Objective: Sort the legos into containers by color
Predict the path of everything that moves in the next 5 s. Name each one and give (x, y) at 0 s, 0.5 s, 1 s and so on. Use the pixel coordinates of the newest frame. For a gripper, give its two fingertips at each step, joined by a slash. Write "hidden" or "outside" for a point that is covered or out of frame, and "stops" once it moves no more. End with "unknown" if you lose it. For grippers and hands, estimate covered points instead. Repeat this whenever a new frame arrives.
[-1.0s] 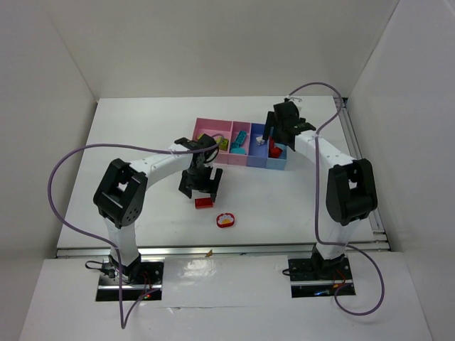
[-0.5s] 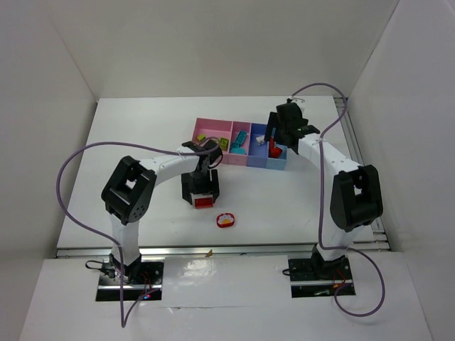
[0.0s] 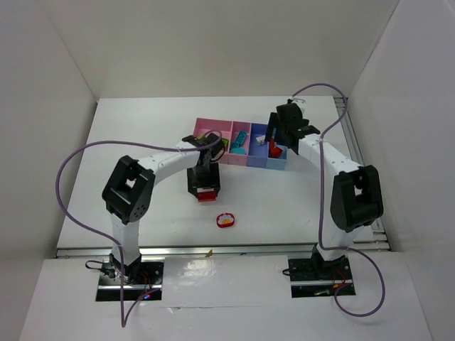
red rectangular lego brick: (207, 196) (241, 162) (277, 138) (282, 135) (279, 140) (279, 141) (279, 141) (279, 141) (279, 141) hidden (279, 141)
red oval lego with flower print: (225, 220) (225, 220) (225, 220) (225, 220) (225, 220) (225, 220) (225, 220) (226, 219) (240, 205) (252, 156) (279, 137)
robot's left gripper: (198, 197)/(215, 195) (242, 152)/(258, 151) (269, 138)/(282, 137) (274, 135)/(289, 132) (278, 132)/(293, 129) (218, 91)/(236, 85) (198, 118)/(217, 111) (196, 114)/(213, 107) (195, 117)/(212, 109) (195, 118)/(214, 112) (190, 122)/(210, 117)
robot's right gripper: (271, 136)/(292, 141) (301, 126)/(323, 137) (313, 140)/(335, 152) (323, 137)/(346, 150) (316, 140)/(339, 151) (257, 181)/(280, 179) (225, 230)/(240, 213) (225, 227)/(239, 211) (235, 209)/(243, 202) (245, 156)/(256, 154) (277, 134)/(287, 135)

